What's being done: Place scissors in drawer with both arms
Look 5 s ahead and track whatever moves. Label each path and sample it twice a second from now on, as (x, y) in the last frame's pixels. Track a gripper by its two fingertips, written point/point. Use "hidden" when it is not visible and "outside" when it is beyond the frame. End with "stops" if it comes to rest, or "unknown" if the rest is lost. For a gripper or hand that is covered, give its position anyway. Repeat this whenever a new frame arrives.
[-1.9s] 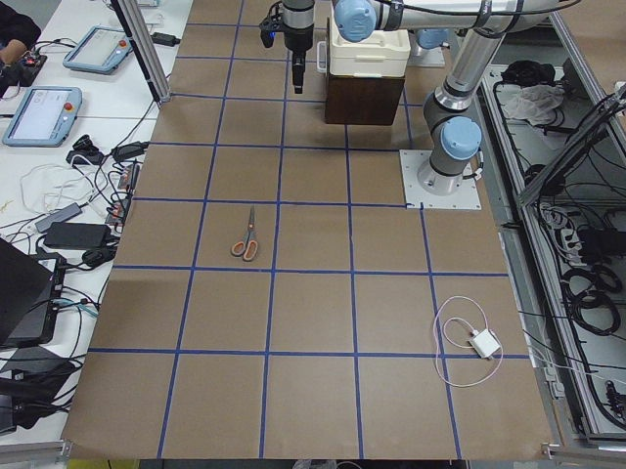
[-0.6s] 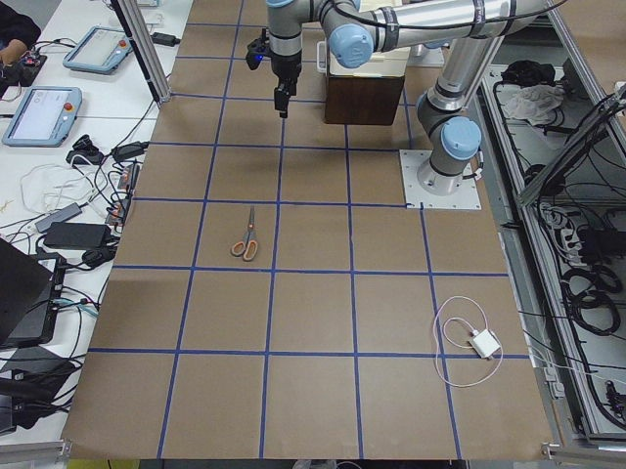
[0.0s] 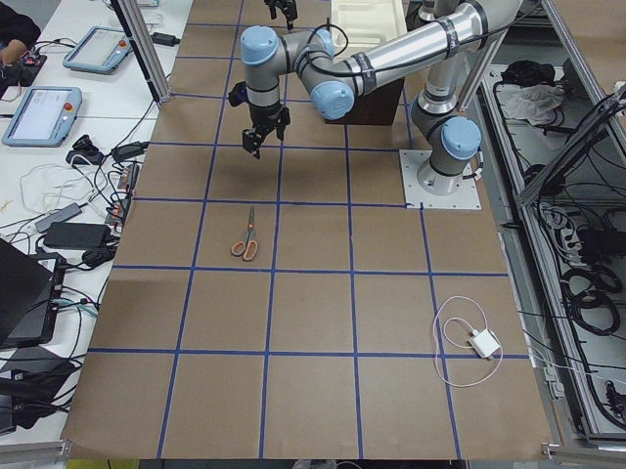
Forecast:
orange-handled scissors: (247, 237) (247, 237) (247, 237) (247, 237) (247, 237) (247, 237) (247, 237) (246, 237) (244, 237) (242, 232) (238, 224)
robot's left gripper: (258, 157)/(280, 140) (239, 190)/(267, 182) (231, 210)/(259, 210) (231, 224)/(258, 227) (233, 228)/(259, 230) (235, 229)/(259, 232) (236, 230)/(260, 232) (237, 231)/(260, 233) (239, 232)/(258, 233) (244, 233)/(252, 234) (239, 223)/(248, 225)
robot's right gripper: (289, 31)/(274, 21) (296, 40)/(277, 34) (301, 43)/(281, 41) (305, 48)/(284, 48) (305, 51)/(283, 54) (311, 53)/(290, 57) (316, 54)/(294, 58) (317, 54)/(295, 59) stops

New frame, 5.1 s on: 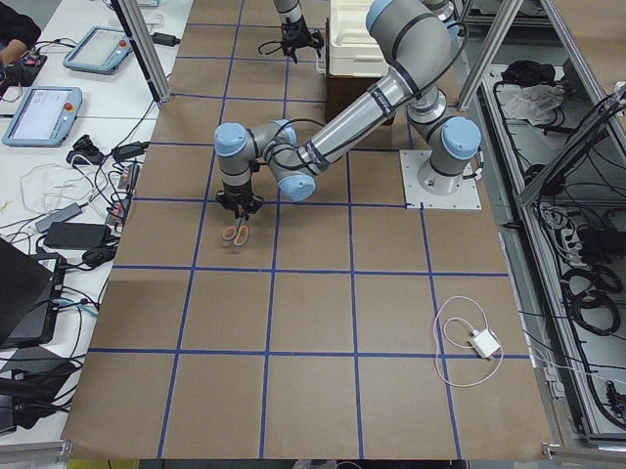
orange-handled scissors: (238, 222) (244, 206) (249, 192) stops
wooden drawer with white handle: (347, 64) (345, 64) (343, 64) (341, 64) (339, 64) (335, 64) (326, 64) (317, 64) (311, 64) (305, 64) (303, 64)
robot's left gripper: (239, 218)/(247, 219) (244, 194)/(252, 195) (249, 185)/(258, 186) stops
robot's right gripper: (319, 59)/(298, 64) (317, 62)/(296, 67) (314, 64)/(293, 68) (315, 65)/(293, 69) (313, 65)/(291, 69) (307, 66)/(285, 70) (302, 68)/(280, 71) (290, 70)/(268, 71) (280, 69)/(258, 70) (276, 70)/(254, 71) (275, 69)/(253, 70)

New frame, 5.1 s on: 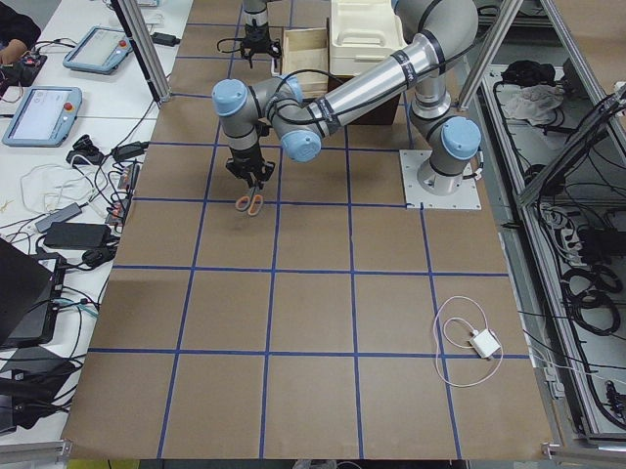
orange-handled scissors: (252, 192) (252, 191) (252, 190) (252, 173) (256, 139) (267, 106) (285, 79) (297, 65) (306, 61) (306, 65) (305, 71)
robot's left gripper: (253, 187)/(262, 188) (253, 186)/(261, 187) (253, 186)/(261, 187) (251, 172)/(260, 172) (254, 136)/(263, 136) (263, 102)/(272, 102) (281, 74)/(289, 74) (296, 61)/(304, 61) (304, 59)/(312, 59) (304, 61)/(311, 62) (298, 56)/(315, 57)
robot's right gripper: (275, 69)/(253, 70) (276, 65)/(254, 66) (280, 42)/(257, 41) (292, 2)/outside outside outside outside outside stops

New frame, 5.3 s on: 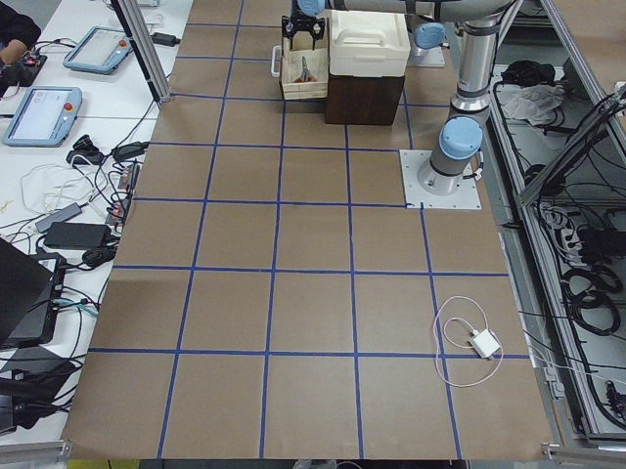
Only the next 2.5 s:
robot's left gripper: (293, 50)/(313, 51) (280, 45)/(297, 40) (267, 71)/(279, 56) (272, 89)/(277, 70) (280, 94)/(282, 75) (283, 93)/(286, 74)

